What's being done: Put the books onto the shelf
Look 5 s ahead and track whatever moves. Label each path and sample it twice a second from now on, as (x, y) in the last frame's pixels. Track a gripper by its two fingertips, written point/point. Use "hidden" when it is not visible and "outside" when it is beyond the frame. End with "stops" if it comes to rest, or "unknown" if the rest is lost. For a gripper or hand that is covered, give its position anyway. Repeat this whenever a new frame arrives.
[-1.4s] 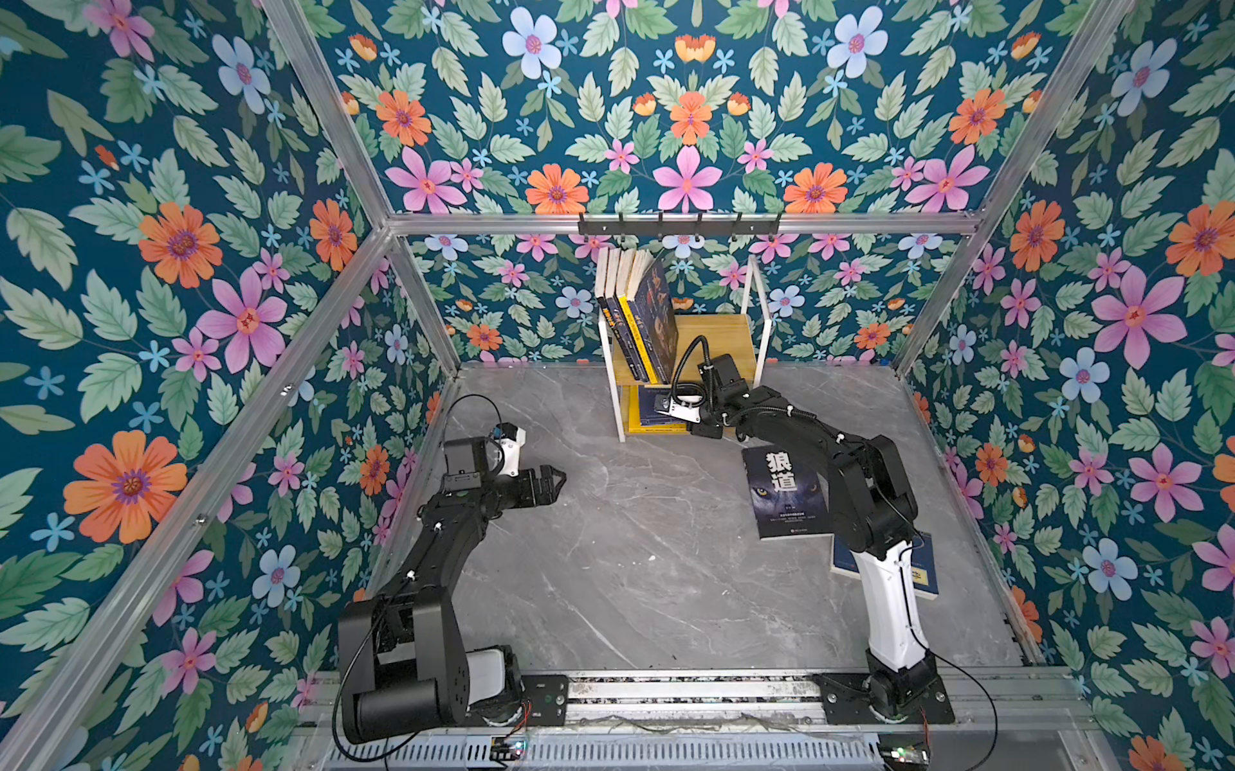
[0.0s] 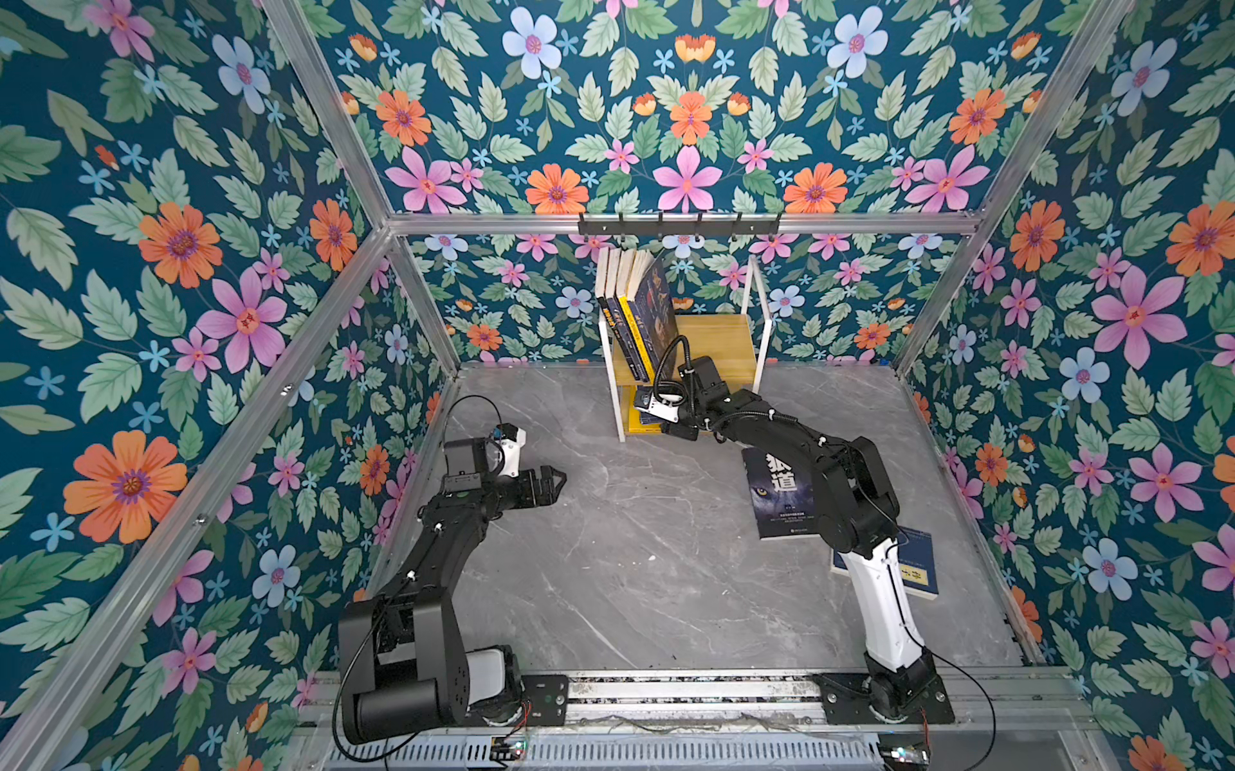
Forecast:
black book with white characters: (787, 490) (787, 490) (787, 490) (787, 490) (787, 490) (787, 490) (787, 490) (787, 490) (787, 490) (779, 491) (735, 499)
robot's right gripper: (663, 424)/(668, 403) (654, 421)/(659, 403) (654, 415)/(659, 401) (654, 421)/(659, 402) (656, 418)/(660, 405) (657, 422)/(662, 404) (688, 468)/(701, 445) (756, 469)/(792, 456) (793, 464)/(832, 473) (783, 474)/(814, 486) (763, 484)/(790, 492)

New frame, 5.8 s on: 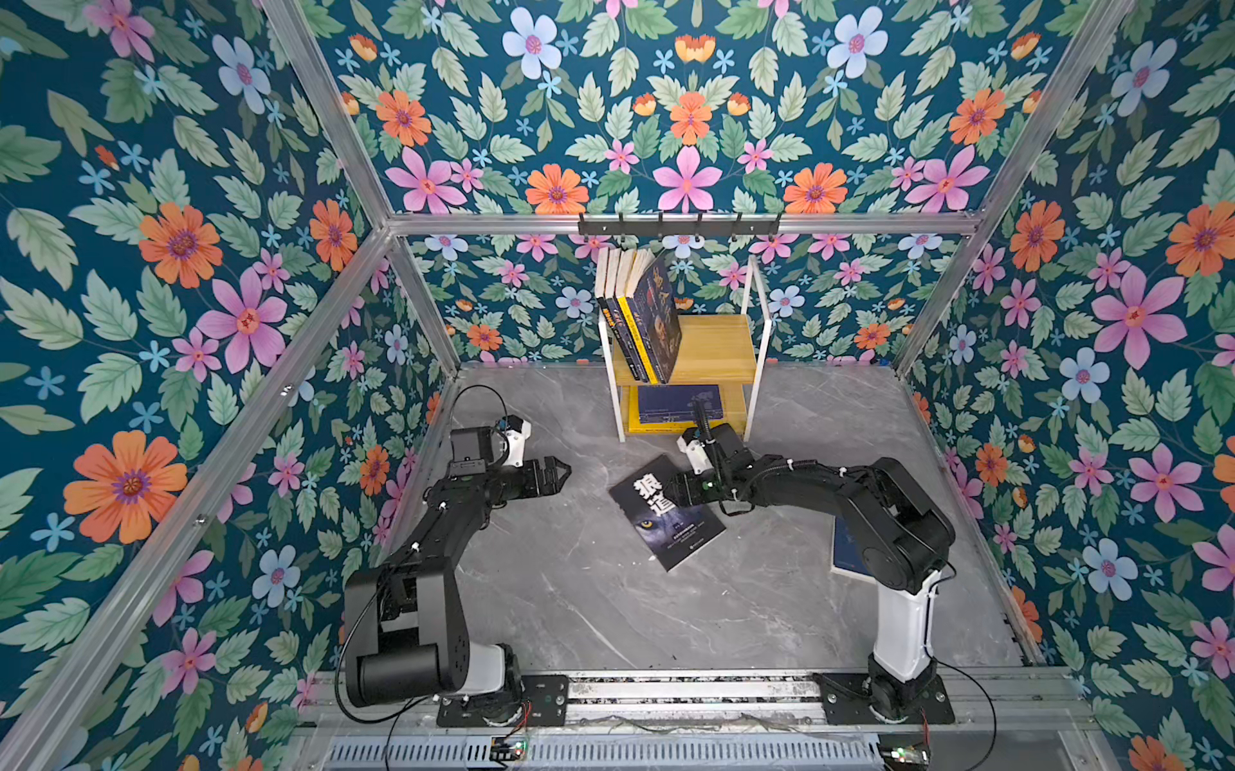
robot's left gripper: (532, 475)/(569, 470) (562, 470)/(598, 471) (588, 487)/(619, 486) (598, 490)/(625, 487) (601, 495)/(622, 491) (605, 489)/(615, 486) (614, 487)/(617, 487) stops
robot's right gripper: (666, 496)/(691, 491) (685, 516)/(713, 513) (690, 573)/(719, 572) (666, 544)/(695, 546) (669, 520)/(697, 522) (669, 521)/(697, 521) (674, 522)/(703, 522) (706, 551)/(738, 550) (689, 550)/(723, 535) (656, 550)/(680, 520) (670, 526)/(672, 524)

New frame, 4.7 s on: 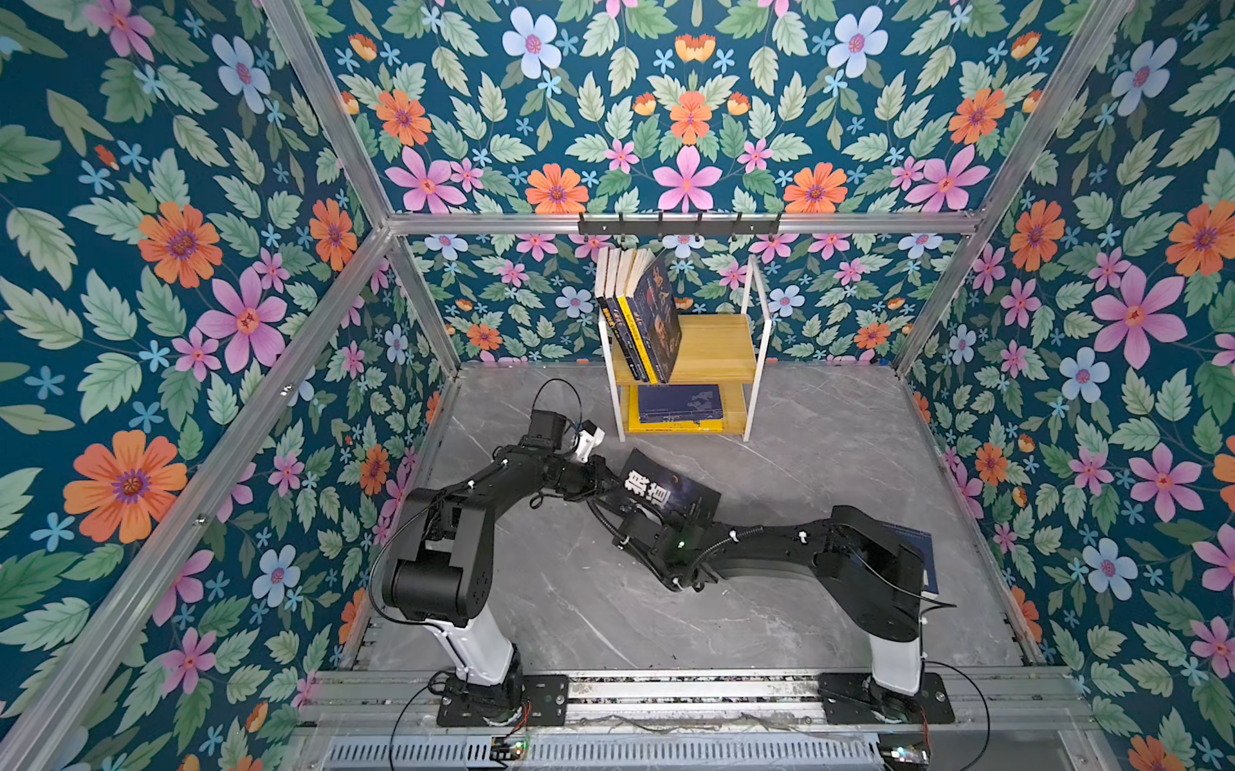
black book with white characters: (664, 499) (667, 501) (675, 501) (674, 471) (695, 425) (716, 352) (714, 291) (699, 306) (688, 310) (678, 313) (669, 315)
robot's left gripper: (621, 487)/(623, 486) (610, 486)/(625, 480) (557, 459)/(597, 460) (526, 478)/(570, 480) (511, 475)/(551, 470) (516, 475)/(555, 474) stops
robot's right gripper: (655, 545)/(678, 517) (674, 524)/(676, 521) (692, 520)/(694, 517) (693, 501)/(697, 498) (714, 469)/(719, 466) (731, 404)/(735, 402) (717, 336)/(722, 335) (702, 339)/(706, 339) (682, 343)/(686, 343) (677, 346)/(681, 345) (668, 345)/(671, 345)

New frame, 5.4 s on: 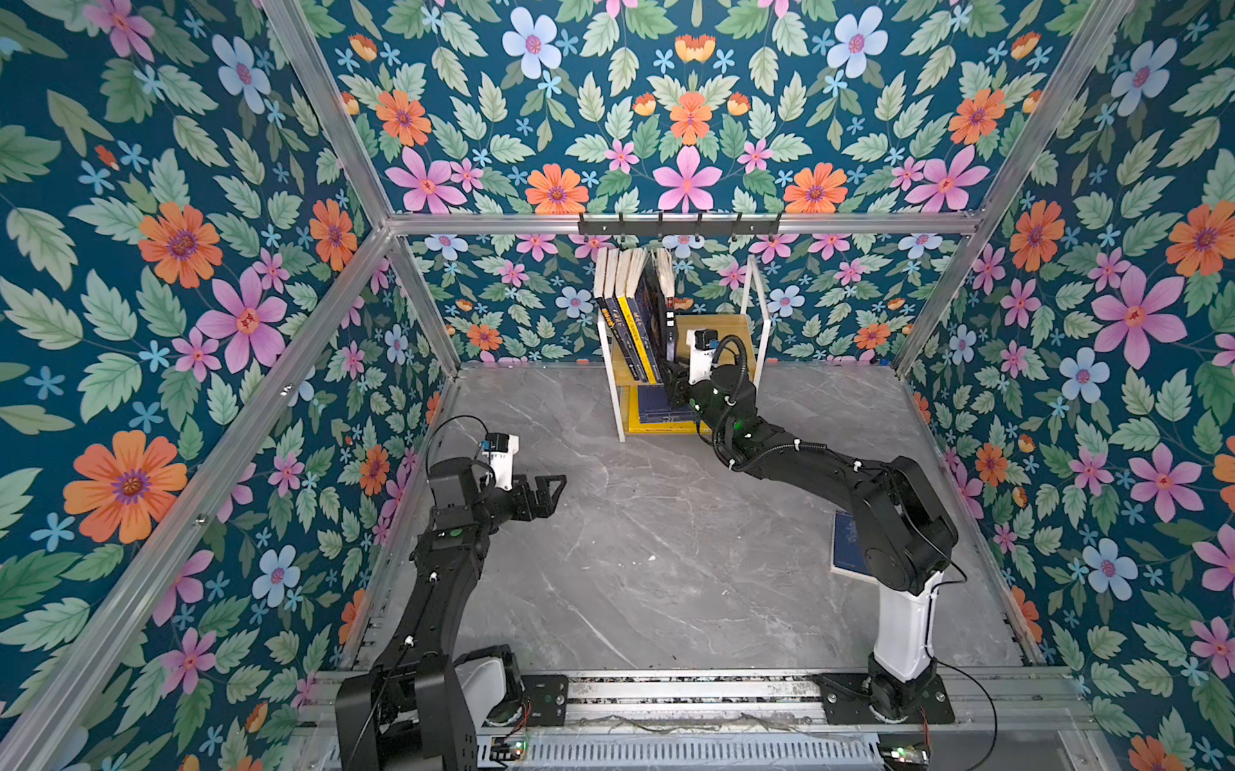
blue book with yellow label: (884, 551) (884, 551) (884, 551) (884, 551) (884, 551) (884, 551) (884, 551) (884, 551) (884, 551) (878, 549) (848, 538)
robot's right gripper: (660, 360)/(672, 357) (661, 373)/(678, 367) (694, 341)/(699, 339) (677, 303)/(683, 302) (656, 296)/(662, 294) (704, 290)/(719, 287) (802, 330)/(842, 331) (878, 430)/(923, 454) (900, 503)/(933, 541) (916, 530)/(942, 572) (859, 493)/(886, 523)

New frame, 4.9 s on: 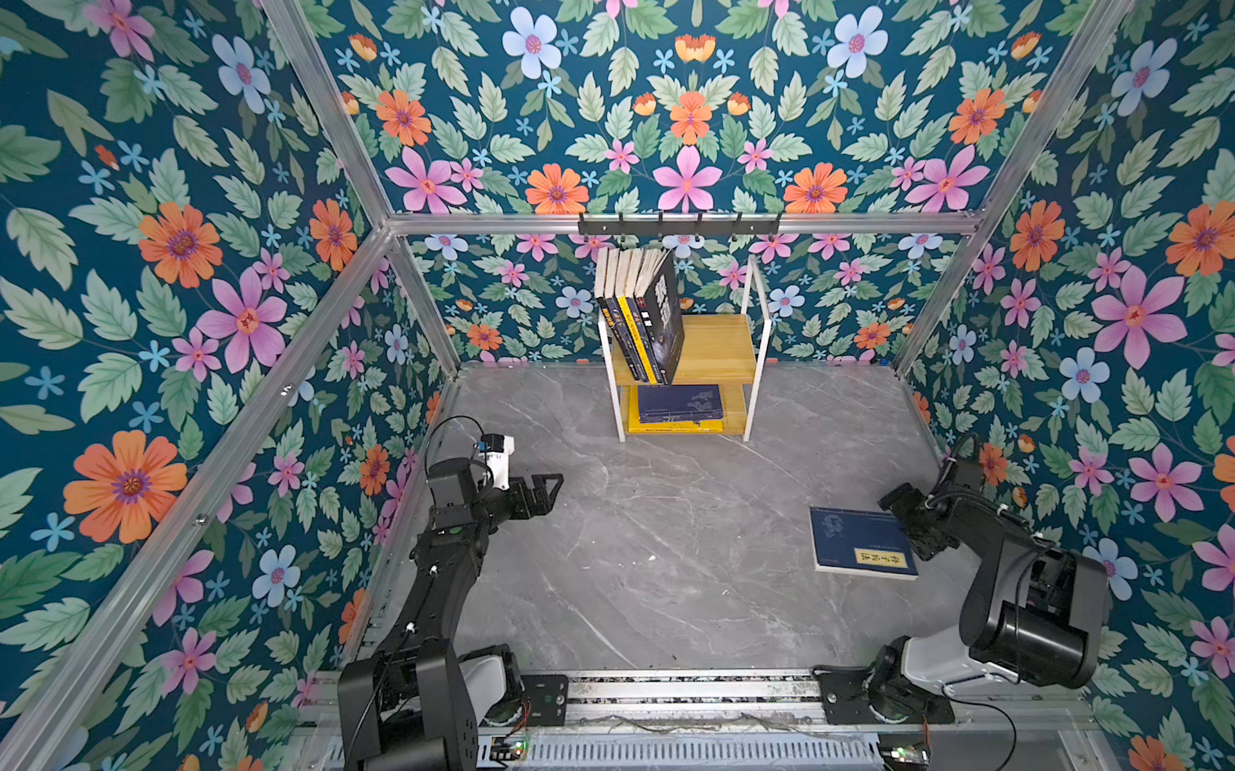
blue book with yellow label: (863, 542) (821, 533) (812, 534) (812, 533) (797, 535) (757, 542) (722, 549) (722, 549) (718, 547) (687, 528) (681, 522)
robot's left gripper: (524, 480)/(561, 478) (523, 479)/(561, 477) (524, 478)/(561, 477) (527, 481)/(564, 479) (525, 479)/(562, 477) (526, 477)/(563, 475) (577, 485)/(609, 492) (638, 489)/(665, 504) (652, 508)/(680, 515) (649, 513)/(673, 515) (644, 506)/(660, 507)
robot's right gripper: (882, 506)/(907, 540) (795, 463)/(823, 486) (793, 465)/(821, 491) (830, 521)/(861, 551) (810, 497)/(838, 519) (729, 491)/(756, 501) (721, 501)/(752, 510) (764, 577)/(796, 592) (745, 567)/(767, 579) (709, 535)/(731, 545) (707, 529)/(728, 538)

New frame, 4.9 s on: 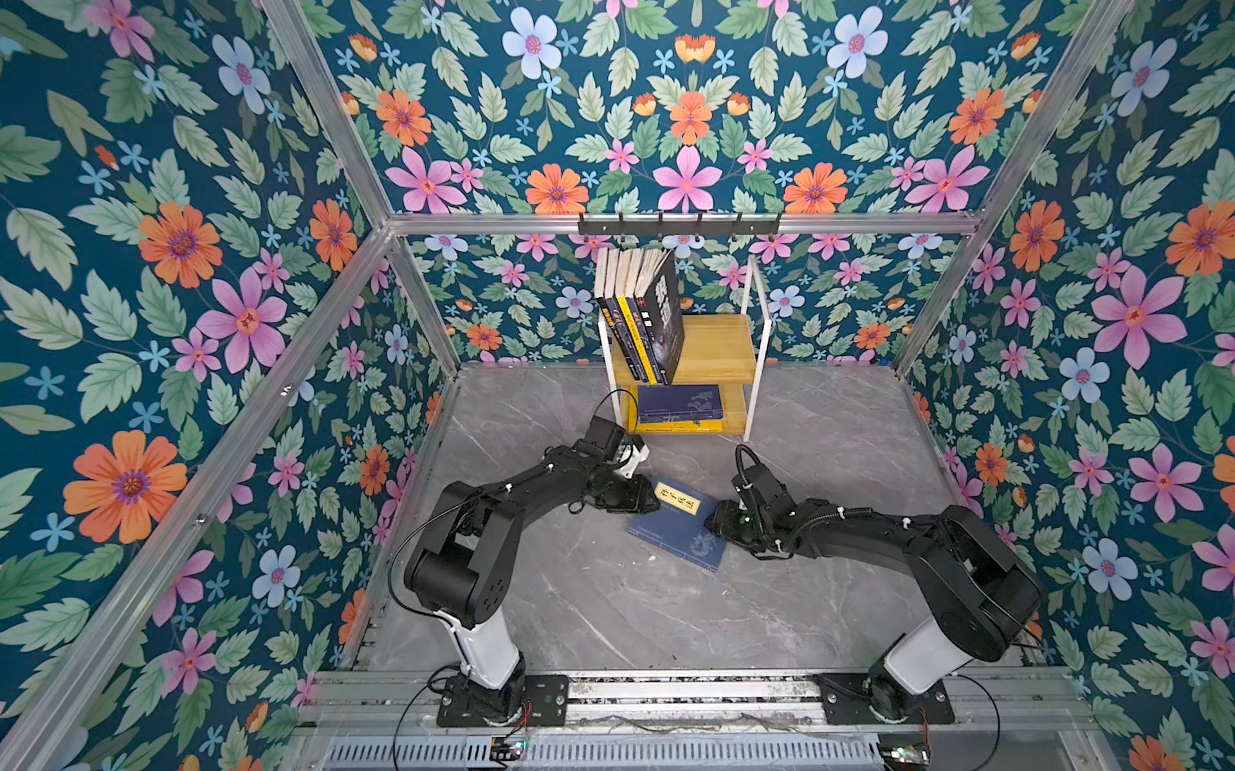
blue book with yellow label: (681, 522) (681, 520) (683, 522) (678, 514) (677, 510) (678, 508) (681, 506) (685, 504) (682, 482) (689, 450) (690, 410)
robot's left gripper: (644, 507)/(660, 508) (648, 502)/(652, 502) (647, 503)/(648, 503) (641, 497)/(642, 497) (640, 494)/(642, 494) (642, 493)/(643, 493) (640, 495)/(641, 495) (616, 490)/(635, 485) (564, 485)/(595, 479) (529, 468)/(563, 462) (526, 464)/(560, 459)
robot's right gripper: (707, 529)/(728, 538) (707, 529)/(728, 538) (711, 529)/(739, 540) (723, 548)/(759, 538) (679, 561)/(704, 528) (663, 555)/(684, 522) (671, 521)/(691, 497) (686, 508)/(688, 506) (684, 490)/(684, 488) (691, 456)/(692, 454) (693, 416)/(694, 414)

